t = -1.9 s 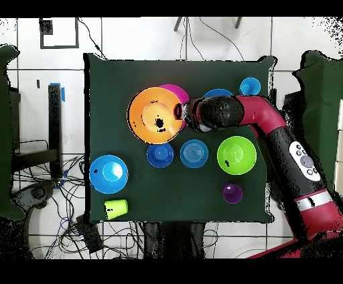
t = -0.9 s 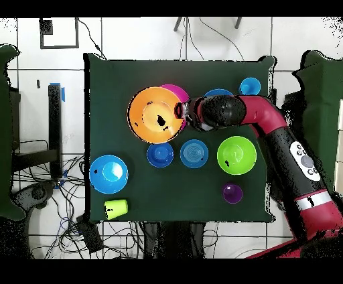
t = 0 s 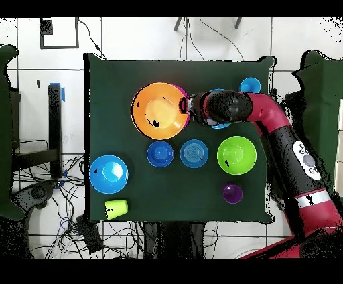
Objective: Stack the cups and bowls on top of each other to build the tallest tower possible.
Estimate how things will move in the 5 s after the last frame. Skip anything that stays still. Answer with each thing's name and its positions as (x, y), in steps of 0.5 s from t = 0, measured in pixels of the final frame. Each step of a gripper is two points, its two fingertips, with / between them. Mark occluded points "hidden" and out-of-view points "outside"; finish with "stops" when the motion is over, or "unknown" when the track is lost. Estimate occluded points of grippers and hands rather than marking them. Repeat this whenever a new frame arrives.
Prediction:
gripper: (183, 104)/(183, 104) (183, 104)/(183, 104) (183, 104)/(183, 104) (178, 105)/(187, 105) (178, 105)/(187, 105) (185, 105)/(194, 106) (191, 109)/(200, 110) (192, 112)/(200, 113) (189, 113)/(198, 114) (188, 115)/(197, 115) (188, 118)/(197, 119)

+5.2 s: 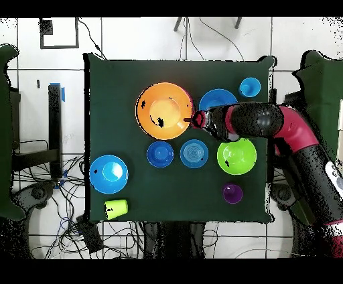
gripper: (189, 119)/(198, 119) (200, 131)/(210, 131) (217, 154)/(228, 153) (200, 149)/(212, 148) (191, 143)/(203, 143) (198, 144)/(209, 145) (204, 141)/(215, 142) (210, 129)/(221, 131) (217, 123)/(227, 125) (224, 119)/(234, 122) (235, 113)/(245, 117)

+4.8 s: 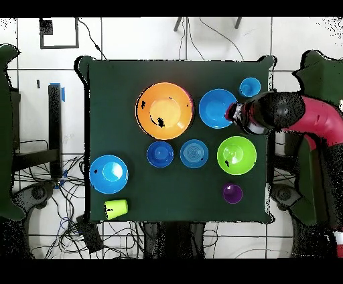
gripper: (230, 116)/(240, 120) (239, 107)/(249, 112) (233, 100)/(242, 105) (226, 97)/(235, 101) (230, 92)/(239, 96) (236, 85)/(246, 89) (241, 80)/(252, 85) (244, 75)/(255, 79) (246, 74)/(256, 78) (246, 84)/(258, 88) (251, 87)/(263, 91)

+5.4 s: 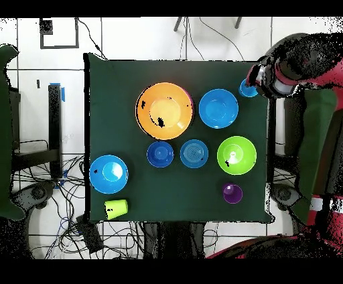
gripper: (254, 85)/(265, 89) (255, 82)/(266, 87) (247, 83)/(258, 88) (237, 86)/(247, 89) (232, 88)/(242, 92) (232, 87)/(243, 91) (235, 75)/(245, 78) (229, 67)/(240, 71) (229, 68)/(240, 71) (231, 70)/(242, 73) (234, 69)/(245, 72)

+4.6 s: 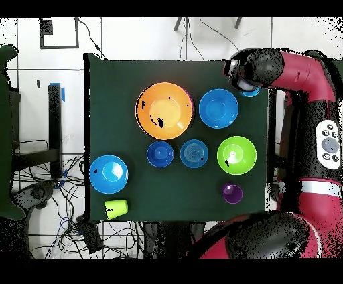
gripper: (232, 70)/(243, 73) (235, 69)/(246, 72) (236, 67)/(247, 70) (235, 69)/(246, 72) (236, 70)/(247, 73) (242, 72)/(253, 75) (242, 79)/(252, 82) (238, 84)/(247, 87) (233, 85)/(242, 88) (230, 84)/(240, 88) (229, 85)/(238, 89)

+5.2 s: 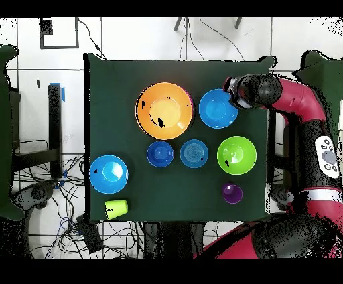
gripper: (229, 85)/(238, 89) (228, 85)/(237, 89) (228, 83)/(238, 86) (230, 76)/(240, 79) (231, 74)/(241, 77) (232, 77)/(242, 80) (235, 85)/(245, 88) (235, 87)/(245, 90) stops

